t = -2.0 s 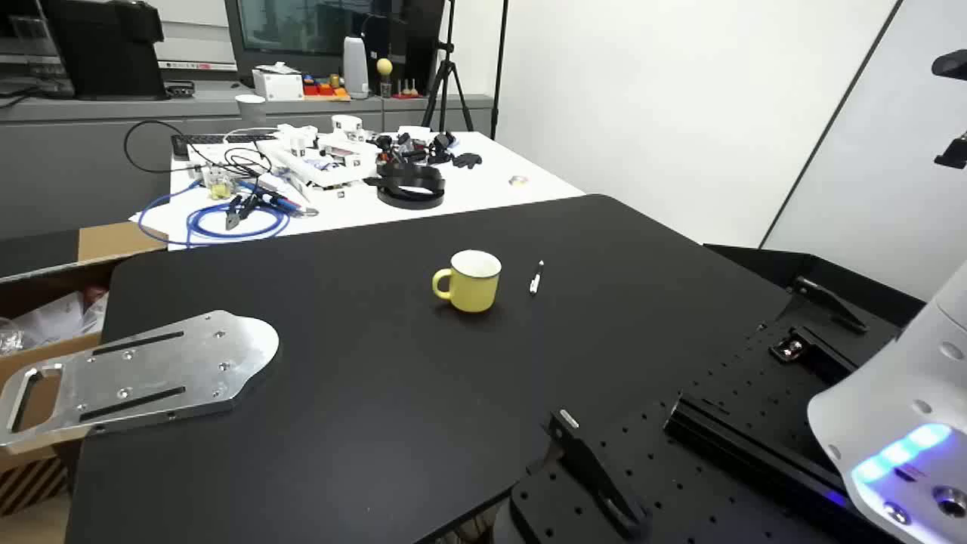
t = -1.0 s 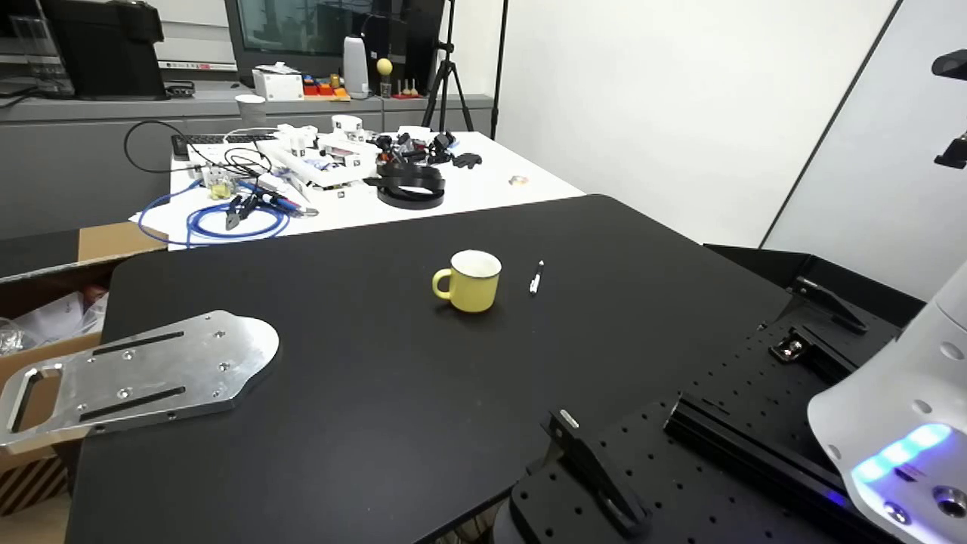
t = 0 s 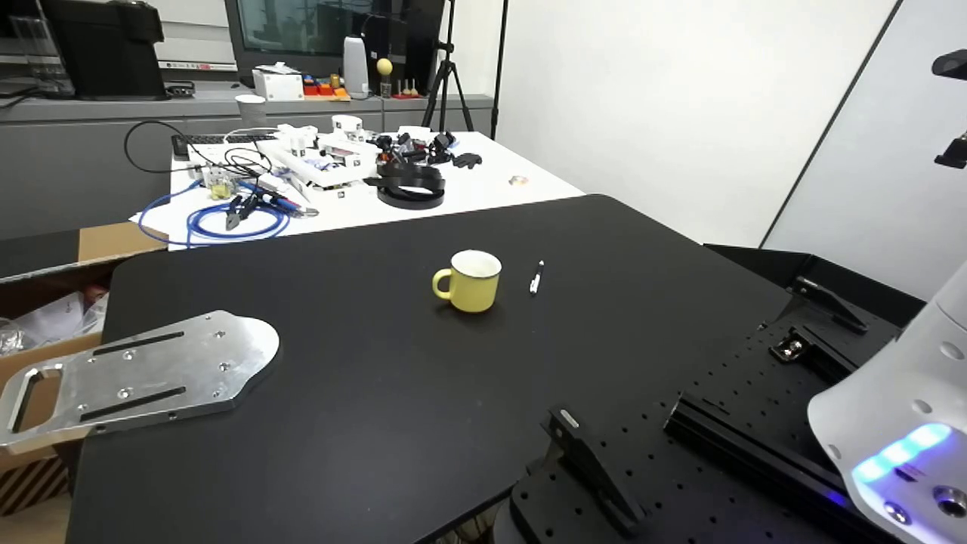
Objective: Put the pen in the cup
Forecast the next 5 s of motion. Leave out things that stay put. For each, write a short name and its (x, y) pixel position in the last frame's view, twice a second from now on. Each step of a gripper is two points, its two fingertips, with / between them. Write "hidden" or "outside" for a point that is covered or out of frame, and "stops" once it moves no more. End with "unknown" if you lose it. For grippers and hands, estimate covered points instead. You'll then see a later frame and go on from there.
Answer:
gripper: outside outside outside (621, 17)/(571, 2) (619, 16)/(570, 1) (599, 29)/(552, 14) (587, 100)/(544, 90) (572, 162)/(531, 152) (569, 170)/(528, 160) (569, 197)/(530, 186) (571, 251)/(534, 241)

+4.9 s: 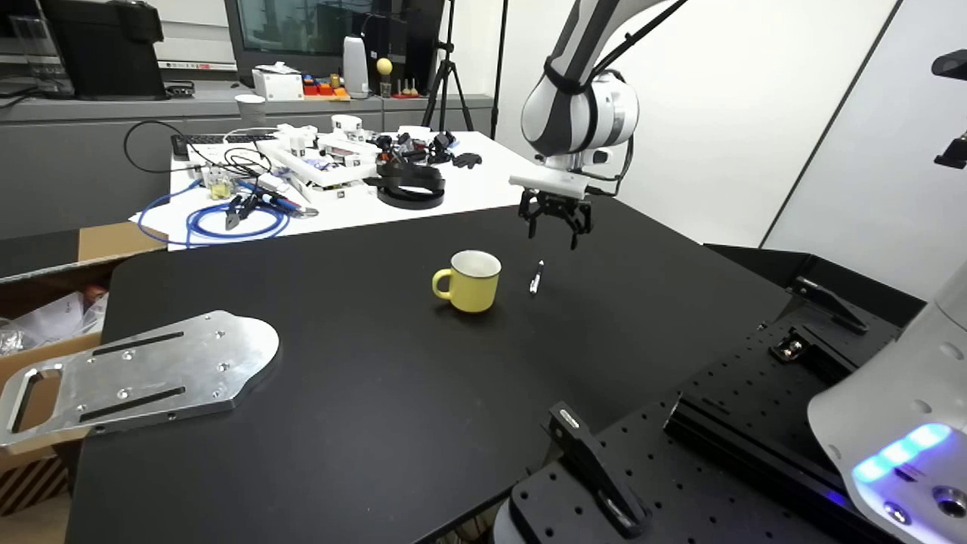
black and white pen: (536, 278) (536, 278) (536, 278) (536, 278) (535, 271) (526, 250) (509, 220) (500, 202) (498, 199) (493, 211) (483, 227)
gripper: (571, 247)/(533, 236) (565, 260)/(529, 249) (560, 270)/(524, 259) (547, 274)/(525, 267) (541, 268)/(536, 267) (532, 246)/(527, 245) (513, 205)/(507, 205) (505, 182)/(499, 182) (500, 181)/(494, 181) (495, 192)/(489, 192) (486, 206)/(479, 206)

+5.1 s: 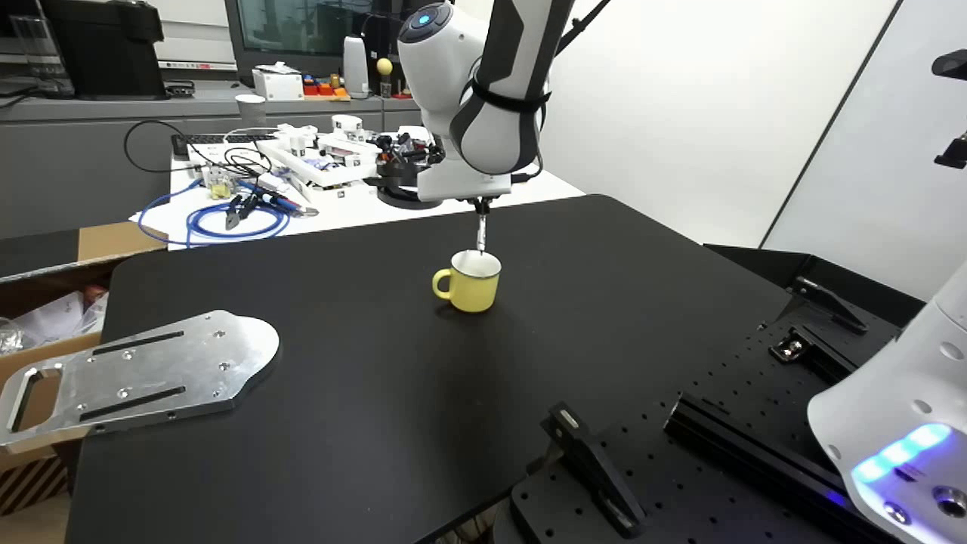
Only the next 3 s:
black and white pen: (482, 230) (478, 238) (479, 246) (480, 253) (481, 258) stops
gripper: (484, 207)/(478, 207) (480, 215)/(474, 215) (482, 223)/(476, 223) (485, 232)/(478, 232) (485, 236)/(479, 236) (494, 231)/(464, 230) (500, 211)/(456, 209)

